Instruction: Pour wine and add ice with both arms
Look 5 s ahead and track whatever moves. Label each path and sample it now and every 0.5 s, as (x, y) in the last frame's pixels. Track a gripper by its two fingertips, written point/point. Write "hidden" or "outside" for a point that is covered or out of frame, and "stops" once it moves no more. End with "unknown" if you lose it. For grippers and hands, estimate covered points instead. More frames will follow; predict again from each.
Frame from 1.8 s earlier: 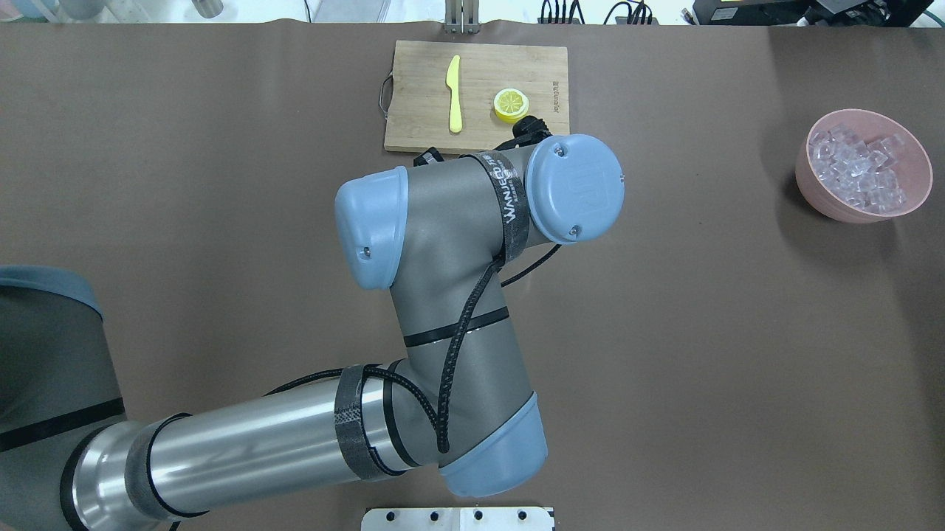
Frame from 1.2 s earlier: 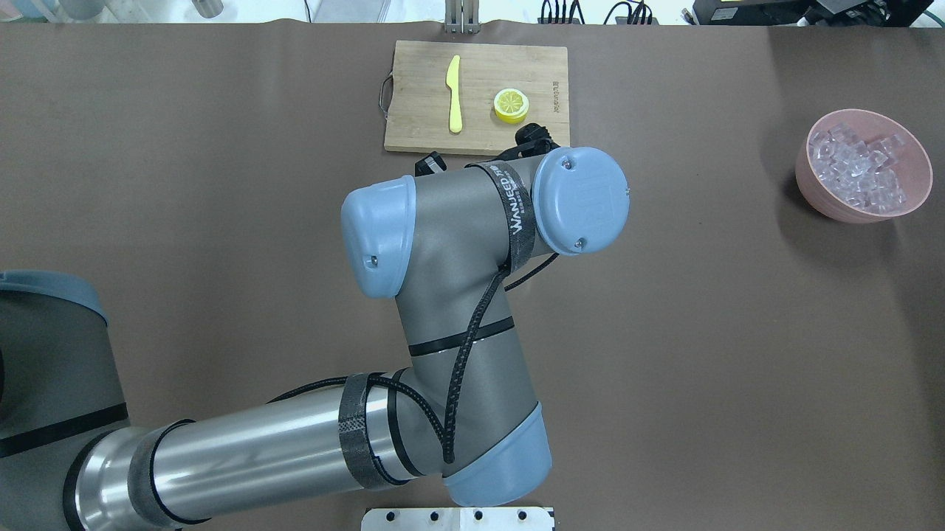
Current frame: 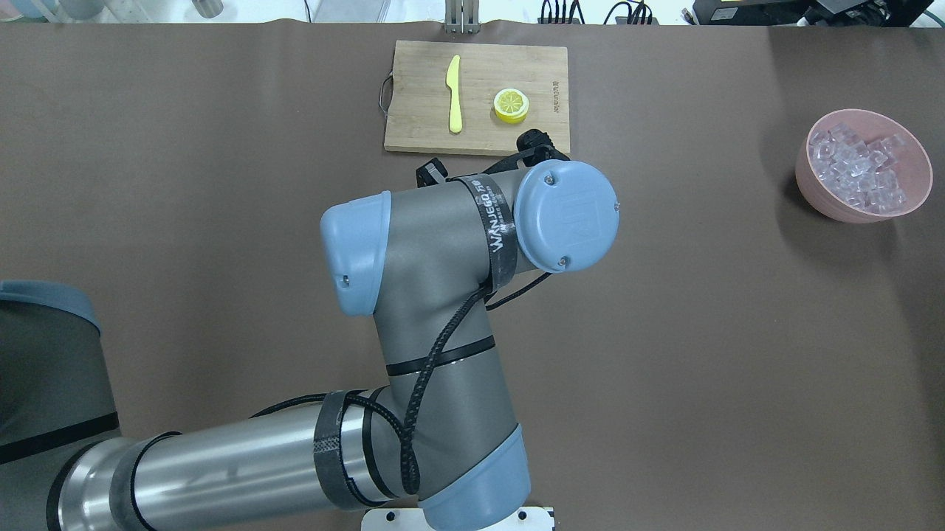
steel jigger: hidden hidden hidden (359, 184) (290, 166) (229, 158) (188, 166) (150, 175) (123, 179) (98, 181) (109, 179)
robot's left gripper: (430, 209)/(438, 222) (436, 206)/(445, 220) (419, 193)/(428, 206) (380, 171)/(389, 183) (319, 154)/(328, 166) (240, 145)/(251, 155) (193, 167)/(203, 176) (164, 176)/(173, 183) (123, 179)/(132, 185) (110, 179)/(119, 185) (115, 181)/(125, 186)

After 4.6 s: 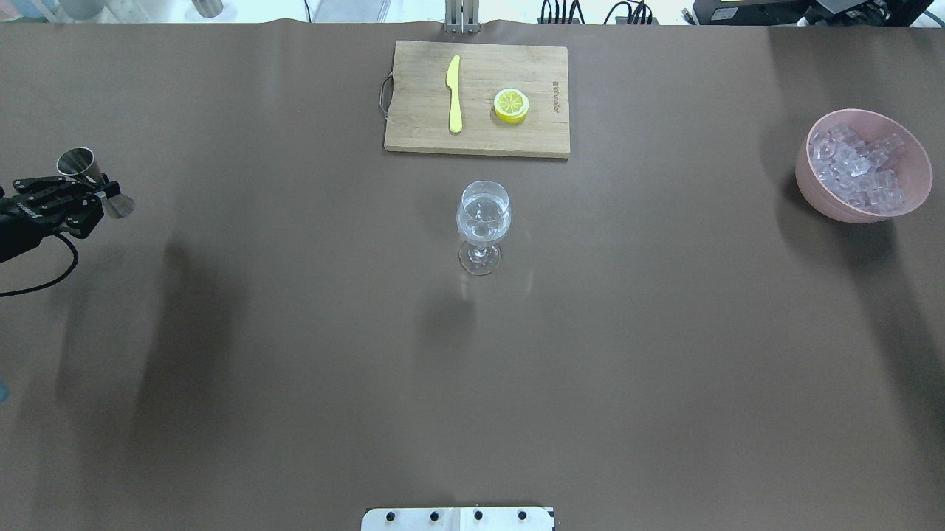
steel jigger: (94, 181) (112, 179) (129, 176) (140, 174) (129, 176) (114, 180) (99, 180) (84, 180) (81, 188) (99, 203) (106, 208)
robot's left gripper: (111, 181)/(120, 187) (115, 179)/(125, 184) (126, 166)/(137, 171) (151, 174)/(164, 178) (125, 170)/(140, 173) (121, 184)/(135, 185) (104, 180)/(118, 179) (87, 178)/(101, 176) (83, 187)/(97, 186) (100, 204)/(113, 203) (108, 208)/(121, 207)

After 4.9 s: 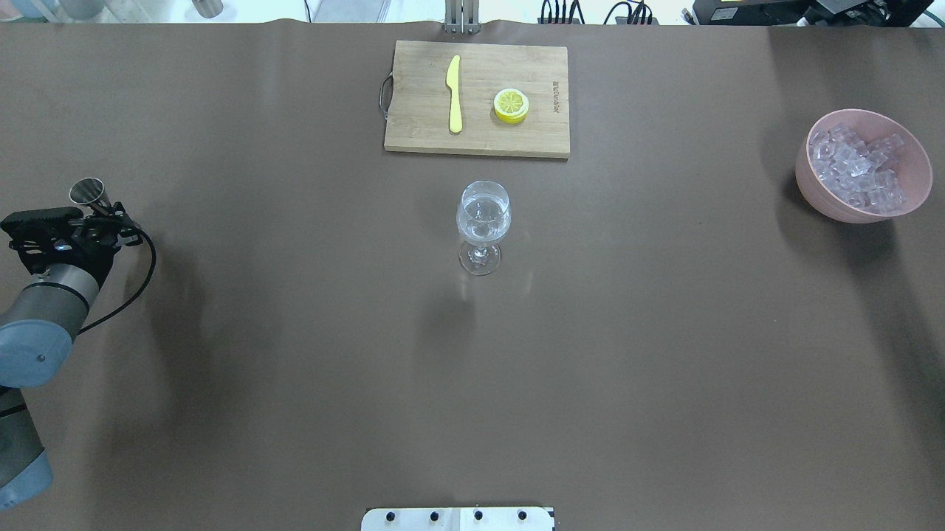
robot's left gripper: (106, 208)/(120, 206) (106, 208)/(123, 207) (74, 217)/(130, 212) (52, 220)/(112, 216) (45, 219)/(107, 222) (9, 208)/(72, 227) outside outside outside stops
robot's right gripper: outside outside outside outside outside outside outside outside (855, 151)/(911, 149) (847, 161)/(896, 157) (849, 165)/(887, 161)

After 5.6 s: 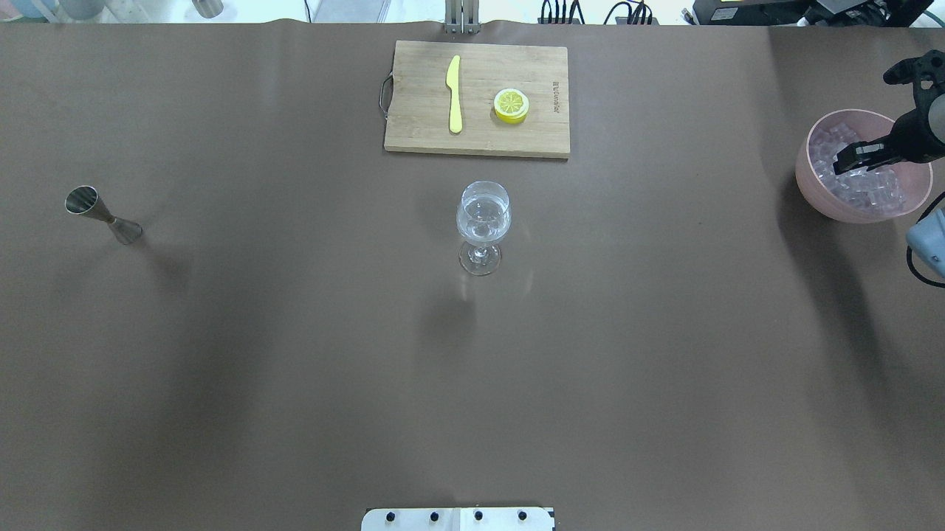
clear ice cube: (846, 177) (847, 177) (851, 176) (852, 141) (798, 121) (671, 144) (571, 183) (515, 196) (490, 195) (483, 199) (483, 214)
robot's right gripper: (836, 171)/(864, 167) (840, 178)/(867, 172) (847, 175)/(863, 171) (855, 144)/(869, 141) (798, 95)/(815, 91) (655, 134)/(673, 133) (555, 184)/(574, 185) (502, 196)/(521, 197) (477, 191)/(496, 192) (473, 191)/(493, 193) (451, 186)/(515, 191)

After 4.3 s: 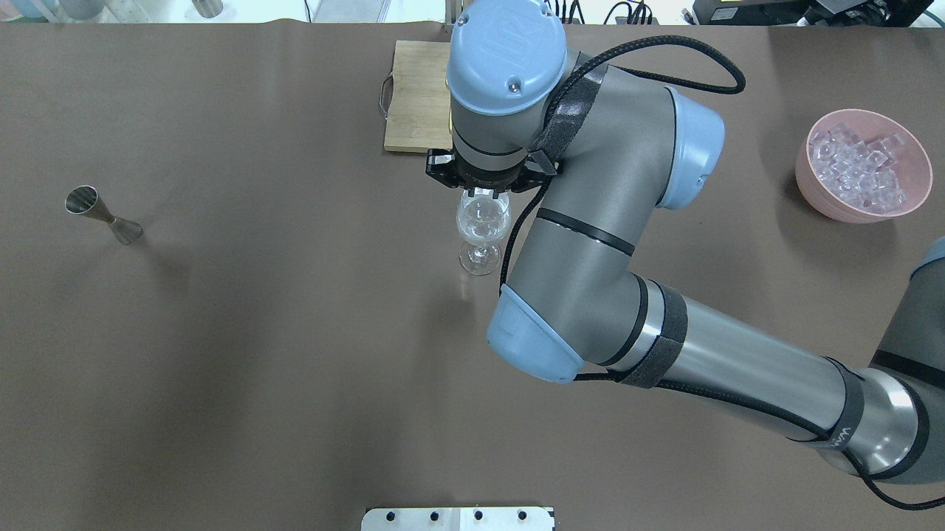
clear ice cube: (483, 193) (483, 208) (483, 219) stops
robot's right gripper: (474, 191)/(493, 192) (457, 188)/(509, 192) (456, 183)/(524, 188) (572, 131)/(640, 129) (776, 107)/(842, 92) outside outside outside outside outside outside

